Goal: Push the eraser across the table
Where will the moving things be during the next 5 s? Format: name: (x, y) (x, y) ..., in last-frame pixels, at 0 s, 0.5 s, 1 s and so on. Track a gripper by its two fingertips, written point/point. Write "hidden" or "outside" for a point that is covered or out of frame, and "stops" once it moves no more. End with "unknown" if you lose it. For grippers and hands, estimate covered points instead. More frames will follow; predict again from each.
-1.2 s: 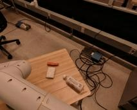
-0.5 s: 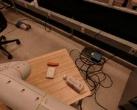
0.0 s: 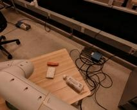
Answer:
robot's right gripper: outside/(5, 85) (1, 95)/(8, 82) (1, 95)/(8, 82) (1, 95)/(8, 82) (1, 95)/(8, 82) (2, 94)/(8, 81) (5, 96)/(10, 83) (8, 96)/(12, 83) (8, 96)/(12, 83) (7, 92)/(11, 79) (7, 91)/(10, 78)

